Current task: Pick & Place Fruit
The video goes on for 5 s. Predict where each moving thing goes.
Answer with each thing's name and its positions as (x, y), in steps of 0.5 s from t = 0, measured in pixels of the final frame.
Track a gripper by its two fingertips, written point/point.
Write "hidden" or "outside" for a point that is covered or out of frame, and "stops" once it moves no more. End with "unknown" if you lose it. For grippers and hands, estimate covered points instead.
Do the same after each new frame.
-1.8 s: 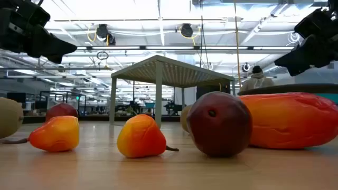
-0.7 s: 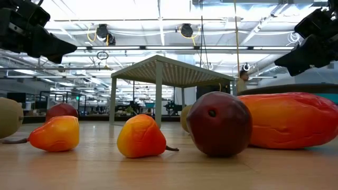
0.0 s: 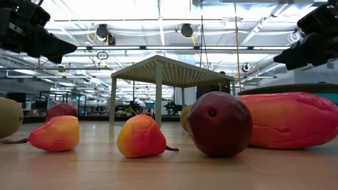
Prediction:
robot's left gripper: (77, 48)/(76, 47) (77, 48)/(76, 47) (77, 47)/(76, 47) (80, 32)/(79, 32) (79, 24)/(79, 23) stops
robot's right gripper: (275, 60)/(275, 60) (273, 51)/(273, 51) (270, 23)/(270, 23) (263, 20)/(263, 20) (254, 17)/(254, 17) (274, 48)/(274, 48) (313, 63)/(313, 63) (313, 64)/(312, 64) (311, 65)/(313, 65) (313, 82)/(323, 79) (309, 95)/(321, 93)

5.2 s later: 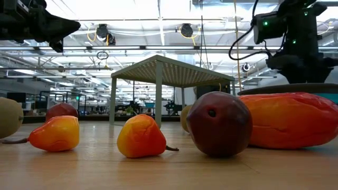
teal colander with gray rim: (301, 108) (301, 108) (300, 108) (296, 107) (294, 105) (289, 98) (286, 81) (288, 50) (270, 23) (255, 7) (234, 0)
robot's right gripper: (302, 98)/(315, 96) (302, 107)/(316, 105) (305, 106)/(309, 106) (309, 106)/(310, 106) (307, 99)/(308, 99) (308, 94)/(308, 94) (301, 79)/(302, 80) (305, 69)/(306, 70) (287, 47)/(287, 48) (276, 27)/(277, 27) (258, 2)/(258, 3)

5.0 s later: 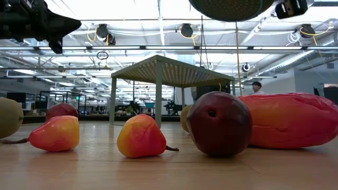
teal colander with gray rim: (234, 0) (228, 0) (226, 3) (221, 4) (213, 4) (208, 5) (207, 6) (206, 6) (205, 5) stops
robot's left gripper: (80, 23)/(80, 22) (81, 24)/(81, 23) (85, 30)/(85, 28) (95, 25)/(94, 24) (96, 24)/(96, 23) (102, 7)/(102, 6) outside outside outside stops
robot's right gripper: (258, 2)/(258, 3) outside (248, 7)/(248, 8) (241, 11)/(242, 12) (227, 10)/(228, 11) (224, 10)/(224, 10) (223, 10)/(224, 11) (221, 9)/(221, 9) (221, 9)/(221, 9) stops

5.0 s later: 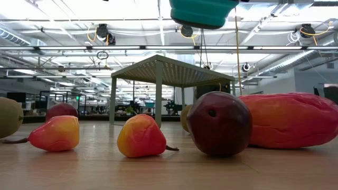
teal colander with gray rim: (203, 5) (196, 8) (189, 14) (181, 19) (175, 18) (173, 17) (174, 15) (174, 13) (170, 15) (167, 17) (153, 15)
robot's left gripper: outside outside outside outside outside outside outside (152, 1)/(153, 0) (152, 1)/(152, 1) (144, 9)/(145, 9) (132, 8)/(132, 8)
robot's right gripper: (218, 7)/(219, 8) (217, 9)/(218, 9) (205, 17)/(206, 17) (203, 17)/(203, 17) (194, 14)/(195, 14) (195, 9)/(195, 9) (193, 4)/(193, 4) (193, 3)/(194, 4) (191, 3)/(193, 3) (191, 1)/(195, 2) outside/(206, 2)

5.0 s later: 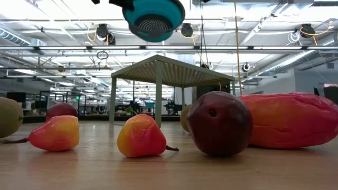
teal colander with gray rim: (153, 15) (150, 27) (151, 21) (151, 15) (154, 14) (159, 16) (163, 20) (164, 28) (165, 35) stops
robot's left gripper: (132, 8)/(132, 8) (129, 22)/(129, 22) (131, 25)/(131, 25) (132, 24)/(132, 23) (136, 28)/(136, 28) (137, 23)/(137, 23) (142, 30)/(142, 30) (141, 32)/(141, 32) (144, 44)/(144, 44) (144, 44)/(144, 44) (146, 39)/(146, 39)
robot's right gripper: outside/(206, 2) outside outside outside outside outside outside (277, 0)/(277, 0) (278, 2)/(278, 2) (278, 6)/(278, 6) (278, 6)/(278, 6)

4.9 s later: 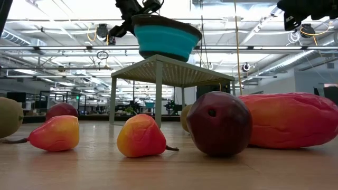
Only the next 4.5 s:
teal colander with gray rim: (166, 38) (167, 31) (168, 23) (164, 28) (160, 33) (161, 38) (161, 42) stops
robot's left gripper: (146, 42)/(146, 42) (146, 27)/(146, 27) (155, 30)/(155, 30) (141, 39)/(141, 39) (140, 43)/(140, 43) (141, 48)/(142, 48) (139, 50)/(140, 50) (140, 50)/(140, 49) (139, 50)/(140, 49) (136, 53)/(142, 48)

